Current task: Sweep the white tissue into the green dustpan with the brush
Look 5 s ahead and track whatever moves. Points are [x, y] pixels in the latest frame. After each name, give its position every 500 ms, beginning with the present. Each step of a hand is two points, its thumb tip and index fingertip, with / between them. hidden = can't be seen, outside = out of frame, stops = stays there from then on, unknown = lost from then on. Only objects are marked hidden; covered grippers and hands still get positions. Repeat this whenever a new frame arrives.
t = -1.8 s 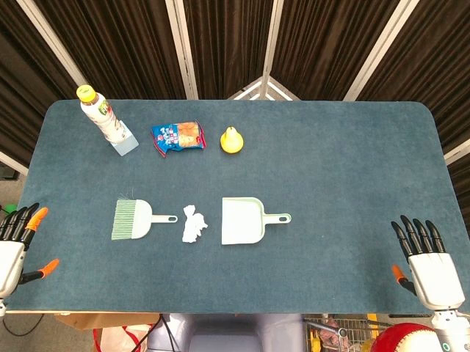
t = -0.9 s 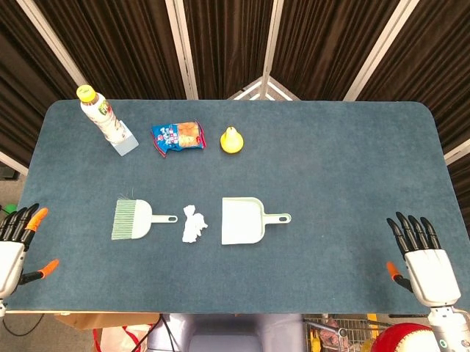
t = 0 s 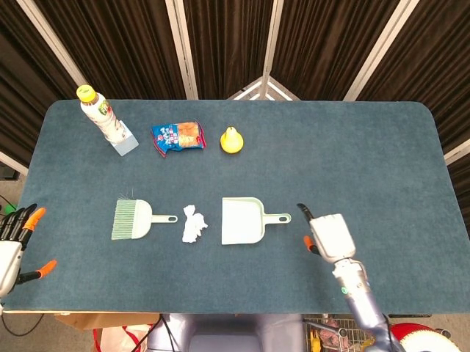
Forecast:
left robot hand: [55, 260]/[44, 209] [53, 261]/[41, 209] [53, 261]/[41, 209] [55, 261]/[43, 209] [57, 260]/[46, 208] [76, 236]/[71, 187] [100, 216]/[100, 175] [128, 210]/[130, 184] [148, 216]/[150, 198] [159, 223]/[160, 208] [163, 225]/[164, 214]
right robot hand: [305, 237]/[299, 205] [294, 233]/[289, 206] [286, 231]/[282, 208] [281, 230]/[278, 210] [276, 229]/[273, 211] [277, 228]/[273, 209] [278, 226]/[273, 207] [279, 224]/[275, 204] stops

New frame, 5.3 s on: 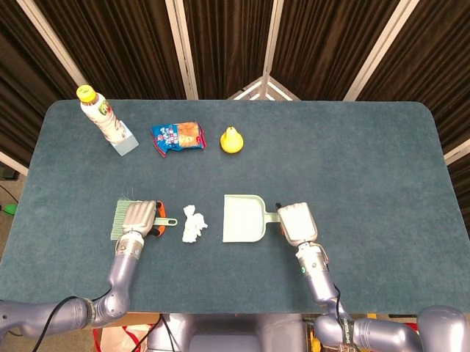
green hand brush: [137, 221] [154, 216] [174, 217] [194, 219] [218, 220] [239, 217] [232, 210] [215, 203] [210, 210] [233, 214] [241, 209]
green dustpan: [250, 219] [250, 220] [247, 227] [244, 228] [246, 226] [247, 226] stops
crumpled white tissue: [194, 224] [194, 224] [194, 224] [194, 224] hidden [234, 226] [232, 226] [230, 227] [231, 227] [239, 227] [251, 227]
left robot hand: [164, 224]/[164, 217] [175, 219]/[175, 210] [191, 219]/[191, 210] [209, 221]/[208, 212] [232, 222]/[231, 211] [249, 222]/[249, 210] [237, 217]/[237, 205] [217, 211]/[218, 199] [217, 216]/[217, 205] [240, 222]/[240, 211] [246, 217]/[246, 205]
right robot hand: [281, 224]/[278, 205] [282, 225]/[278, 206] [278, 231]/[274, 212] [276, 231]/[271, 213] [277, 229]/[272, 211] [278, 229]/[274, 211] [280, 229]/[276, 211] stops

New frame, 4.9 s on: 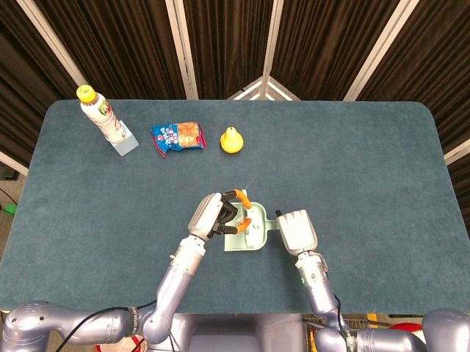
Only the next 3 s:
green hand brush: [245, 212] [226, 197] [194, 180] [157, 176] [117, 188] [149, 201] [157, 205]
left robot hand: [250, 219]/[250, 208] [230, 207]/[229, 194] [197, 188]/[195, 175] [162, 186]/[162, 173] [119, 193]/[118, 182] [135, 209]/[138, 165] [141, 210]/[143, 157]
right robot hand: [282, 230]/[278, 212] [283, 232]/[279, 213] [284, 230]/[275, 197] [290, 228]/[280, 193] [294, 230]/[283, 194] [297, 229]/[286, 194] [306, 226]/[293, 189]

